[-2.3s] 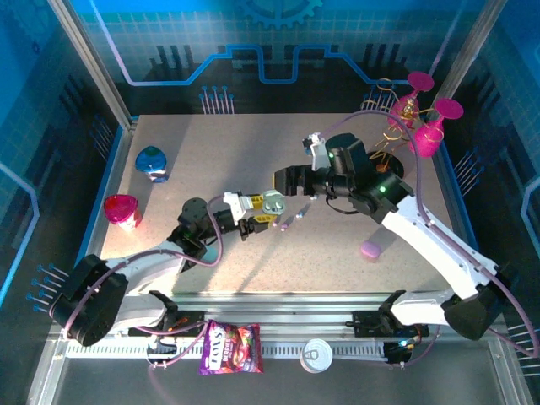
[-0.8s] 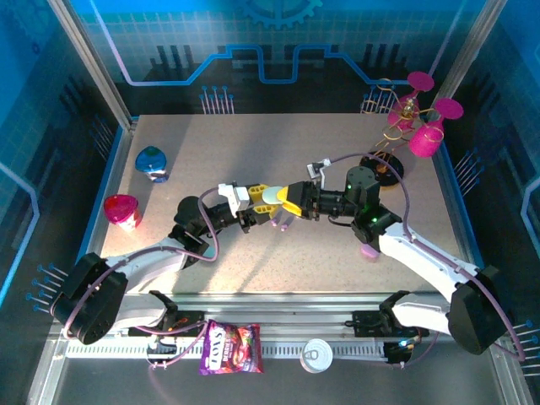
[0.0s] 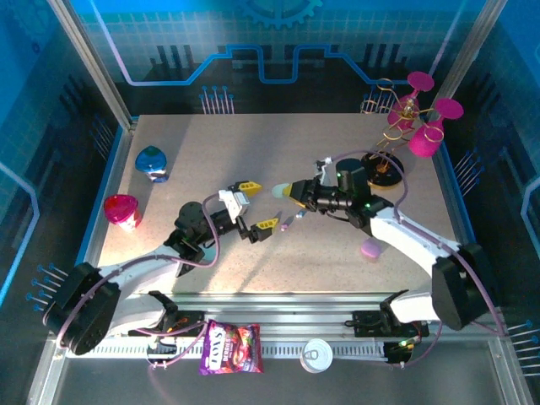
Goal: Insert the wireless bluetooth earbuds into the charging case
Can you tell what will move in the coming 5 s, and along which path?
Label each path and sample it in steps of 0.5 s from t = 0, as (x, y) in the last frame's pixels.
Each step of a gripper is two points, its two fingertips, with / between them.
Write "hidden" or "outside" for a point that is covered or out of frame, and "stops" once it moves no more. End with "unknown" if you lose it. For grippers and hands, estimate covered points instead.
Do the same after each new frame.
pale green charging case: (282, 192) (281, 186) (280, 180) (279, 175) stops
blue charging case: (208, 252) (208, 252) (208, 252) (208, 252) (208, 252) (208, 252) (213, 251) (229, 239) (283, 204) (294, 205) (293, 208)
robot's left gripper: (262, 189)/(278, 218) (235, 196)/(259, 215) (227, 201)/(253, 217) (221, 202)/(248, 211) (191, 210)/(214, 197) (181, 213)/(202, 197) (182, 213)/(202, 196) (189, 205)/(211, 195) (237, 188)/(257, 202) (270, 198)/(278, 224) (286, 211)/(286, 235)
robot's right gripper: (286, 193)/(289, 195) (275, 173)/(279, 175) (273, 175)/(278, 177) (281, 173)/(301, 175) (245, 233)/(259, 214) (216, 267)/(223, 243) (211, 258)/(214, 249) (233, 246)/(236, 239) (285, 212)/(290, 205) (299, 213)/(302, 205) (295, 223)/(296, 215)

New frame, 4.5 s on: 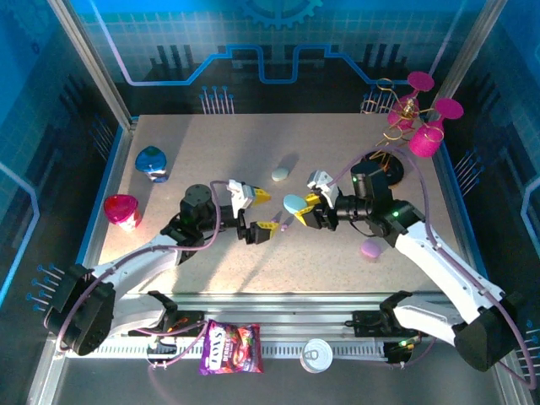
blue charging case: (294, 205) (293, 208) (291, 212) stops
robot's left gripper: (271, 199)/(278, 225) (286, 212)/(286, 235) (289, 213)/(289, 231) (290, 214)/(290, 230) (292, 212)/(291, 227) (292, 210)/(291, 228) (292, 210)/(291, 228) (292, 209)/(291, 228) (292, 209)/(291, 228) (293, 209)/(292, 229) (293, 214)/(292, 225)
robot's right gripper: (299, 213)/(302, 205) (295, 223)/(296, 215) stops

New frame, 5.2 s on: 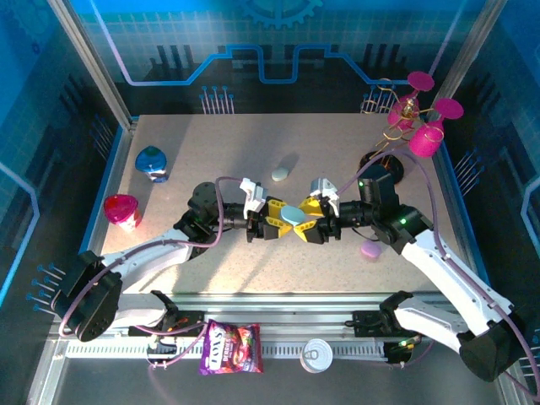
blue charging case: (293, 215) (292, 216) (291, 214) (284, 213) (277, 211) stops
robot's left gripper: (293, 214)/(292, 225) (291, 215)/(291, 226) (290, 217)/(290, 227) (283, 214)/(283, 224) (274, 211)/(275, 222) stops
robot's right gripper: (296, 229)/(299, 212) (299, 223)/(305, 204) (306, 205)/(316, 187) (309, 196)/(325, 180) (312, 197)/(332, 198) (298, 211)/(309, 214) (297, 212)/(304, 215) (294, 210)/(300, 213) (293, 210)/(298, 213) (290, 202)/(297, 205) (286, 206)/(295, 206)

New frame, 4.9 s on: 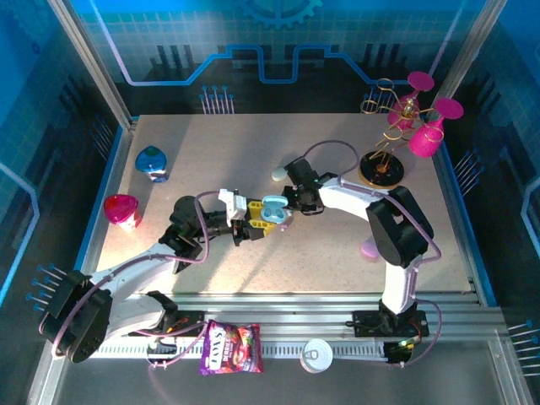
robot's right gripper: (287, 203)/(295, 204) (286, 210)/(294, 210) (288, 211)/(294, 211) (299, 227)/(305, 226) (304, 233)/(314, 229) (300, 226)/(309, 224) (301, 231)/(308, 228) (301, 233)/(307, 230) (302, 234)/(308, 232) (302, 234)/(306, 232) (308, 233)/(316, 230)

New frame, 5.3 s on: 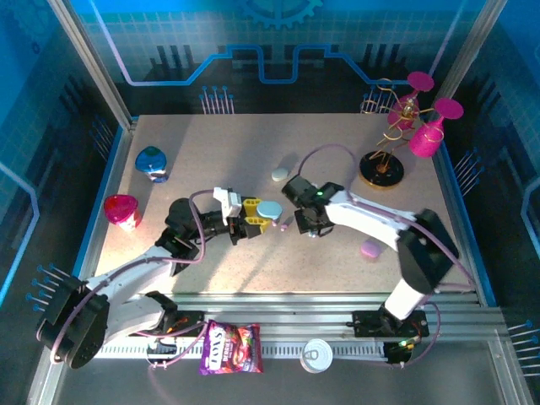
blue charging case: (269, 210) (267, 207) (268, 206) (268, 206) (267, 204) (263, 201) (259, 201) stops
robot's right gripper: (307, 224)/(323, 219) (289, 221)/(305, 201) (276, 216)/(289, 194) (279, 197)/(297, 178) (297, 197)/(317, 178) (310, 209)/(334, 207) (308, 227)/(320, 225) (306, 231)/(313, 229) stops

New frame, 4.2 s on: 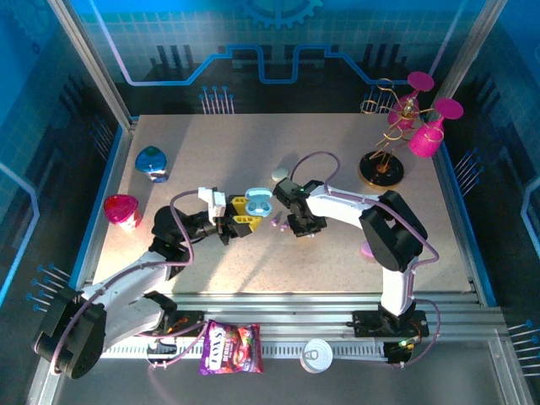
blue charging case: (258, 202) (258, 202) (258, 201) (257, 201) (258, 200) (259, 200) (257, 191) stops
light blue earbud: (310, 233) (306, 230) (301, 227) (295, 223) (292, 218) (289, 213) (282, 194) (265, 187) (260, 188) (259, 190) (258, 192)
robot's left gripper: (259, 204)/(261, 215) (259, 204)/(261, 215) (260, 204)/(262, 214) (258, 202)/(260, 213) (257, 203)/(260, 213) (258, 203)/(261, 213) (258, 194)/(262, 202) (260, 190)/(265, 198) stops
robot's right gripper: (306, 231)/(311, 230) (308, 233)/(312, 232) (308, 222)/(312, 223) (294, 218)/(295, 220) (291, 210)/(291, 212) (289, 209)/(289, 211) (287, 187)/(287, 188) (264, 181)/(265, 181) (257, 188)/(258, 189) stops

